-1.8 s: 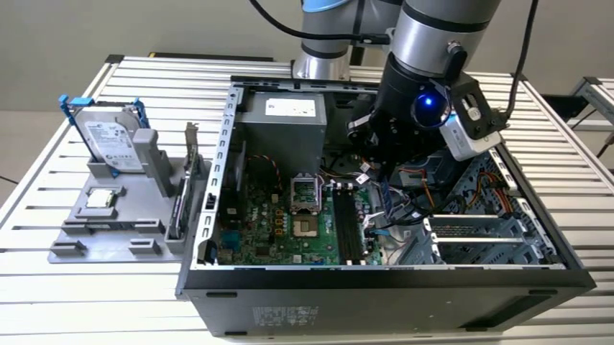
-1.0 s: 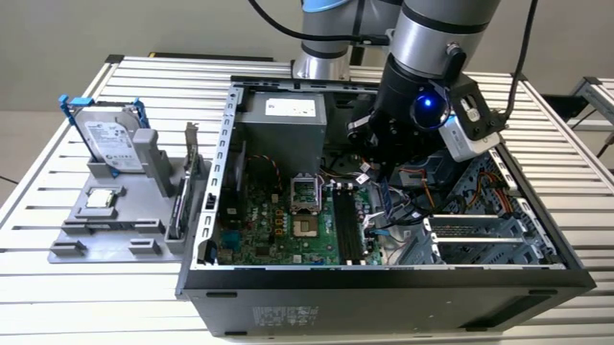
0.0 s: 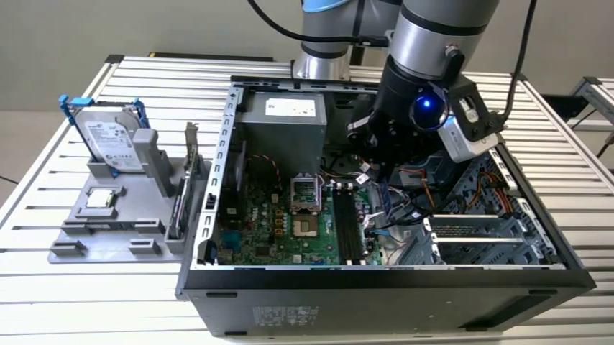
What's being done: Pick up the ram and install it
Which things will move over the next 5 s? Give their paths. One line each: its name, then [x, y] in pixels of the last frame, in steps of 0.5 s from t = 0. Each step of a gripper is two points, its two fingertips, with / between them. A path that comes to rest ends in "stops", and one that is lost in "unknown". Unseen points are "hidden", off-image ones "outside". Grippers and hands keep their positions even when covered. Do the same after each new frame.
blue RAM stick: [384, 191] [383, 191] [383, 192] [382, 192] [382, 194] [380, 194] [379, 195] [378, 196] [376, 198] [375, 199] [373, 202]
gripper: [381, 178]/[381, 178] [381, 179]/[381, 179] [381, 179]/[381, 179] [381, 180]/[381, 180] [380, 181]/[380, 181] [378, 182]/[378, 182] [377, 183]/[377, 183] [376, 185]/[376, 185] [375, 188]/[375, 188] [374, 190]/[374, 190] [372, 192]/[372, 192]

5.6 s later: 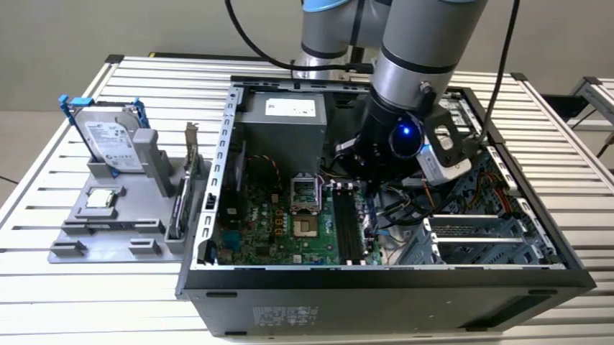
blue RAM stick: [371, 203] [370, 204] [369, 206] [369, 207] [368, 208] [368, 210] [367, 212] [366, 213] stops
gripper: [370, 193]/[370, 193] [368, 195]/[368, 195] [368, 197]/[368, 197] [367, 199]/[367, 199] [367, 202]/[367, 202] [366, 203]/[366, 203] [365, 205]/[365, 205] [364, 206]/[364, 206] stops

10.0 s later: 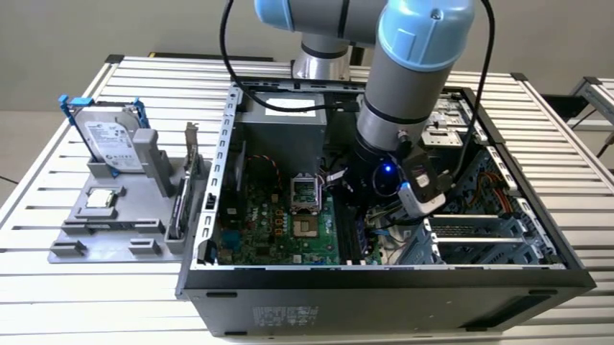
gripper: [359, 216]/[359, 216] [358, 216]/[358, 216] [358, 216]/[358, 216] [358, 217]/[358, 217] [358, 218]/[358, 218] [358, 218]/[358, 218] [358, 218]/[358, 218] [357, 218]/[357, 218] [385, 214]/[333, 214] stops

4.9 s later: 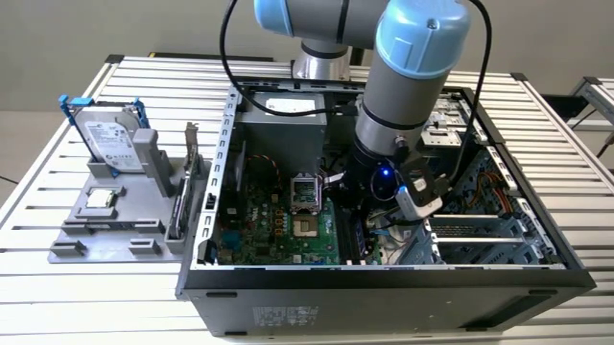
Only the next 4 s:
gripper: [385, 214]/[333, 214] [386, 212]/[333, 211] [387, 208]/[334, 208] [390, 203]/[336, 202] [392, 199]/[337, 198] [393, 196]/[337, 195] [393, 196]/[337, 194] [364, 200]/[364, 200] [364, 200]/[364, 200]

